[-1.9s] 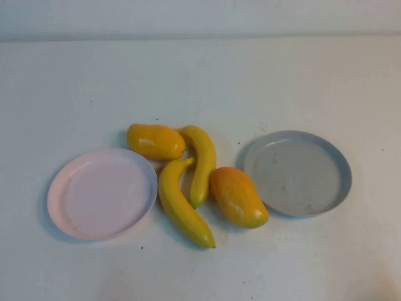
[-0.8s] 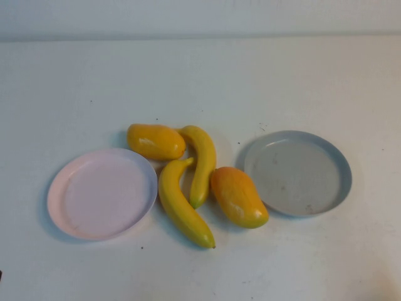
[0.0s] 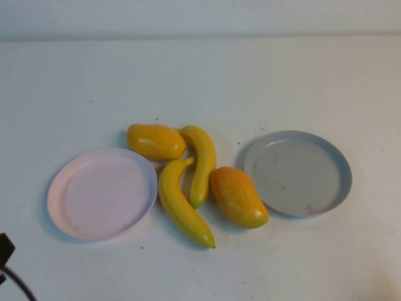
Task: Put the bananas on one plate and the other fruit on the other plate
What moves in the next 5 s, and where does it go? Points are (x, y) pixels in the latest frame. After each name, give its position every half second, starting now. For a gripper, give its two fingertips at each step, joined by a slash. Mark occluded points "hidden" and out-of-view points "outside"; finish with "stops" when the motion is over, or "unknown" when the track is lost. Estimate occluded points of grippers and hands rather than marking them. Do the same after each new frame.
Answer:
orange mango with green tip: (239, 198) (239, 198) (239, 198) (239, 198) (239, 198) (238, 199) (235, 200) (228, 189) (198, 150) (107, 171) (90, 181)
robot's left gripper: outside (41, 184)/(41, 184) (166, 160)/(166, 160) (251, 175)/(254, 176) (227, 177)/(271, 185) (219, 186)/(261, 196) (216, 197)/(256, 207) (214, 195)/(244, 209) (192, 114)/(223, 136) (89, 154)/(121, 168) (65, 173)/(99, 184)

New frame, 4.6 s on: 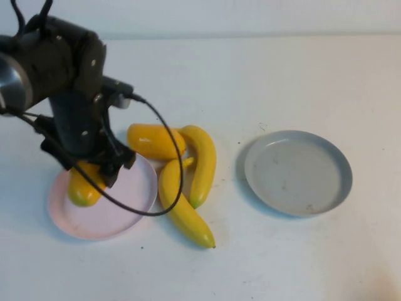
orange mango with green tip: (89, 175) (90, 182) (91, 190) (93, 191) (94, 191) (96, 192) stops
yellow mango: (155, 142) (155, 142) (155, 142) (155, 142) (155, 142) (155, 142) (152, 141) (149, 126) (142, 107) (121, 166) (130, 191)
robot's left gripper: (76, 167)/(108, 180) (66, 172)/(101, 184) (82, 157)/(111, 177) (145, 110)/(154, 143) (164, 119)/(165, 153) (166, 127)/(167, 159) (165, 129)/(165, 157) (164, 113)/(167, 139) (143, 71)/(169, 82) (106, 138)/(135, 142) (125, 168)/(151, 172)

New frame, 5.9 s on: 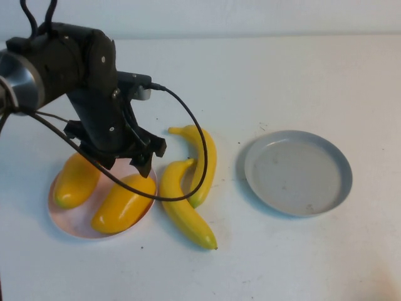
orange mango with green tip: (78, 179) (85, 181) (93, 183) stops
robot's left gripper: (115, 165)/(144, 171) (102, 137)/(103, 137) (52, 159)/(52, 159) (49, 212)/(49, 213) (56, 188)/(56, 188) outside outside outside stops

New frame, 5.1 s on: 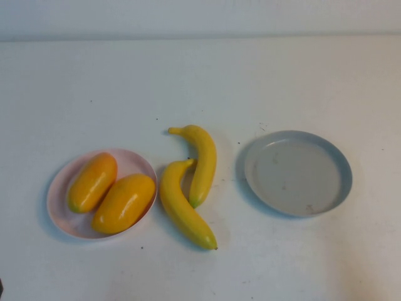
yellow banana: (182, 206) (182, 206) (182, 206) (182, 206) (182, 206) (182, 206) (183, 206) (185, 193) (203, 149) (298, 114) (316, 132)
robot's right gripper: outside outside (396, 194)/(396, 194) (257, 211)/(257, 211) (191, 231)/(209, 220) (170, 219)/(193, 207) (179, 228)/(199, 218) (179, 222)/(195, 215) (187, 171)/(204, 161) (292, 135)/(312, 132) (305, 154)/(324, 151)

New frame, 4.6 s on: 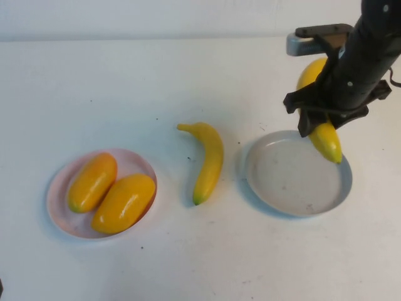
yellow banana: (317, 107) (315, 139) (317, 163) (315, 165) (311, 169) stops
yellow banana: (209, 158) (209, 158) (209, 158) (209, 158) (209, 158) (209, 158) (209, 158) (211, 159) (214, 161) (212, 126) (253, 114)
robot's right gripper: (304, 131)/(324, 129) (304, 160)/(322, 157) (305, 182)/(323, 180) (304, 184)/(323, 182) (300, 182)/(323, 180) (265, 159)/(288, 158) (203, 158)/(226, 154) (199, 146)/(224, 140) (206, 157)/(225, 151) (199, 132)/(215, 128) (251, 76)/(270, 74)

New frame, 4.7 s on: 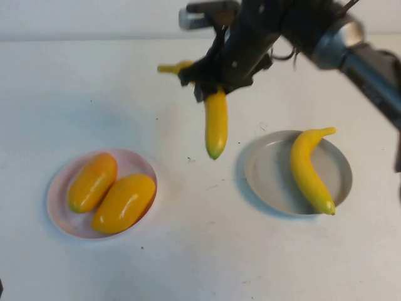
yellow banana: (209, 101) (283, 123) (283, 155) (283, 174) (281, 175) (279, 176) (278, 179) stops
robot's right gripper: (201, 95)/(219, 91) (271, 113)/(290, 110) (274, 164)/(292, 160) (274, 167)/(293, 164) (271, 168)/(290, 165) (268, 172)/(288, 169) (264, 173)/(288, 171) (280, 142)/(283, 141) (347, 190)/(347, 190) (363, 205)/(363, 205) outside

